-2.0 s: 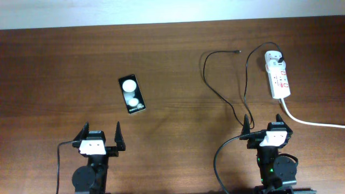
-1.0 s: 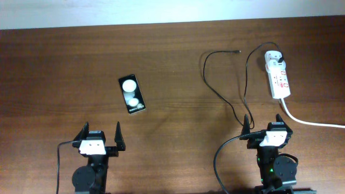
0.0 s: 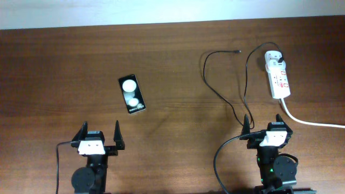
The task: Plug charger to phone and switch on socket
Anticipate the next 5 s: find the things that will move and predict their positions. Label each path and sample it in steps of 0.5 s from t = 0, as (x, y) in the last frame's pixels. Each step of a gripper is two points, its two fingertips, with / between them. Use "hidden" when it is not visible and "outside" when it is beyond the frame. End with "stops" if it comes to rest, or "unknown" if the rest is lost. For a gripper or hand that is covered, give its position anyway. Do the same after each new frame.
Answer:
black Galaxy phone: (132, 94) (132, 94) (132, 94) (132, 94) (132, 94) (132, 94) (131, 95) (129, 95) (129, 99) (121, 79) (108, 102)
robot's left gripper: (87, 123)/(116, 121) (82, 98)/(113, 97) (95, 90)/(123, 85) (111, 90)/(136, 82) (120, 97)/(142, 89) (121, 97)/(142, 91) (122, 99)/(142, 92) (123, 101)/(138, 94) (123, 105)/(138, 98) (112, 84)/(130, 76) (89, 111)/(111, 99)

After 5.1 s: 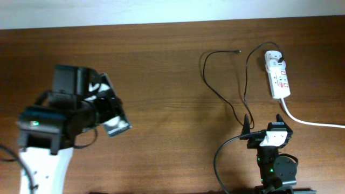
black Galaxy phone: (107, 106) (154, 103) (168, 100) (168, 98) (169, 94) (169, 91) (169, 91) (169, 91) (173, 89) (184, 94) (206, 112)
robot's left gripper: (97, 114)/(118, 103) (155, 108)/(165, 96) (166, 108)/(170, 90) (166, 106)/(169, 89) (166, 102)/(170, 86) (167, 99)/(170, 83) (167, 99)/(170, 83) (167, 99)/(170, 83) (166, 99)/(169, 83) (142, 69)/(142, 66) (127, 111)/(140, 98)
robot's right gripper: (247, 116)/(277, 115) (247, 116)/(277, 115) (247, 116)/(277, 115) (247, 116)/(277, 115) (216, 136)/(225, 129) (215, 137)/(228, 131) (171, 115)/(196, 103) (161, 99)/(176, 95) (170, 96)/(170, 96) (197, 96)/(197, 96) (207, 116)/(207, 116)

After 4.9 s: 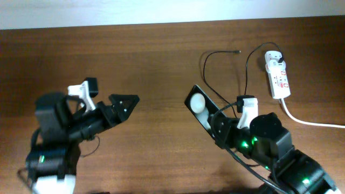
black Galaxy phone: (208, 113) (191, 108) (174, 103) (167, 101) (166, 102) (158, 107) (151, 111) (146, 114) stops
black charger cable: (241, 85) (241, 85) (241, 85) (241, 85) (241, 85) (241, 85) (241, 85) (241, 85) (241, 85) (241, 85) (248, 92)
robot's left gripper: (122, 107)/(137, 97) (144, 113)/(149, 97) (155, 105)/(160, 89) (166, 100)/(167, 97) (165, 97)/(166, 94) (159, 95)/(160, 94) (146, 111)/(146, 110) stops
robot's right gripper: (210, 118)/(210, 118) (186, 105)/(186, 105) (170, 107)/(170, 107) (172, 105)/(172, 105) (171, 106)/(171, 106) (170, 109)/(171, 115) (188, 120)/(205, 130) (219, 108)/(241, 121) (222, 44)/(245, 55) (214, 47)/(225, 55) (220, 81)/(220, 81)

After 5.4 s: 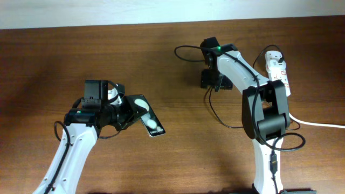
black Galaxy phone: (146, 116) (146, 116) (149, 108) (157, 89) (161, 81) (161, 82) stops
black charger cable: (254, 97) (254, 97) (255, 98) (247, 104) (232, 109) stops
robot's left gripper: (145, 112)/(145, 112) (145, 112)/(145, 112) (145, 112)/(145, 111) (158, 85)/(159, 85) (160, 76)/(160, 76) stops
robot's right gripper: (208, 87)/(224, 88) (210, 82)/(214, 83) (210, 93)/(210, 93) (222, 109)/(222, 108) (175, 127)/(175, 127) (176, 127)/(176, 127) (176, 128)/(176, 128) (176, 129)/(177, 128) (175, 128)/(176, 127) (173, 125)/(173, 125) (169, 122)/(170, 121)

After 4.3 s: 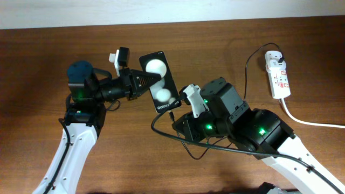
black Galaxy phone: (160, 82) (161, 84) (162, 84) (162, 83) (167, 85) (181, 87) (185, 94) stops
black charger cable: (231, 109) (230, 109) (230, 109) (231, 110) (233, 111) (238, 112) stops
robot's left gripper: (160, 77)/(160, 77) (159, 76)/(159, 76) (163, 80)/(163, 80) (161, 77)/(161, 77) (163, 79)/(163, 79) (180, 83)/(181, 83) (187, 91)/(188, 90) (180, 90)/(196, 84) (173, 89)/(192, 86) (122, 79)/(151, 78) (68, 152)/(106, 150)
robot's right gripper: (174, 126)/(174, 126) (170, 122)/(170, 122) (170, 122)/(174, 119) (170, 121)/(170, 121) (172, 129)/(186, 121) (210, 148)/(229, 136) (212, 145)/(232, 133) (213, 142)/(237, 129) (207, 140)/(235, 126) (205, 140)/(234, 126) (221, 115)/(222, 115)

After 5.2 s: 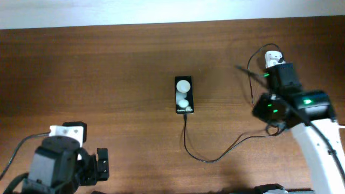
robot's left gripper: (67, 153)/(105, 151) outside/(78, 190) outside outside outside outside outside (62, 139)/(94, 131) (93, 124)/(121, 123) stops
robot's right gripper: (266, 114)/(267, 115) (299, 107)/(299, 107) (294, 77)/(294, 77) (292, 68)/(292, 68) (283, 72)/(283, 72) (317, 50)/(317, 50) outside (340, 165)/(344, 161) (344, 166)/outside outside outside

